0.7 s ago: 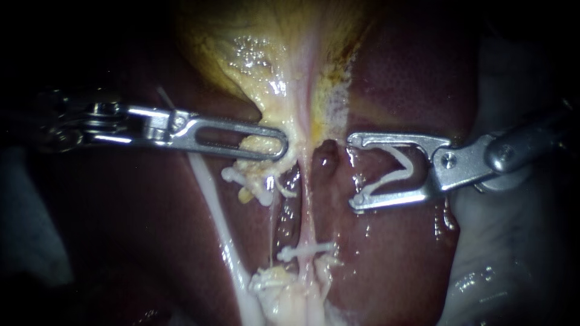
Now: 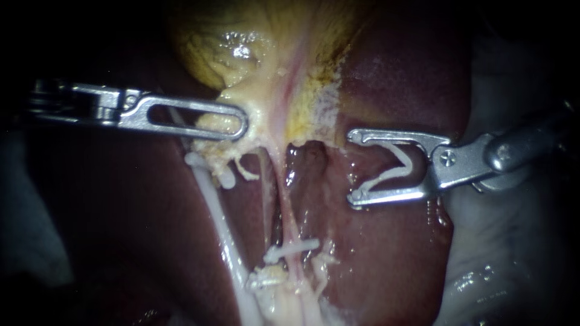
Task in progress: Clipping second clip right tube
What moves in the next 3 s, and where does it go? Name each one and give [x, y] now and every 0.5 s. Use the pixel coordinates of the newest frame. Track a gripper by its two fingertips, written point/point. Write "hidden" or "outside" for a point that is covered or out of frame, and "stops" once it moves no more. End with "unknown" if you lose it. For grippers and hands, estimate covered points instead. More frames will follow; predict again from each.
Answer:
white surgical clip: [382, 168] [362, 197] [333, 219] [303, 241] [289, 245] [287, 238] [285, 234]
right gripper: [349, 137]/[350, 201] [333, 173]/[331, 229] [304, 198]/[301, 249] [275, 223]/[271, 268] [262, 232]/[258, 267] [259, 231]/[256, 251] [257, 230]/[255, 241]

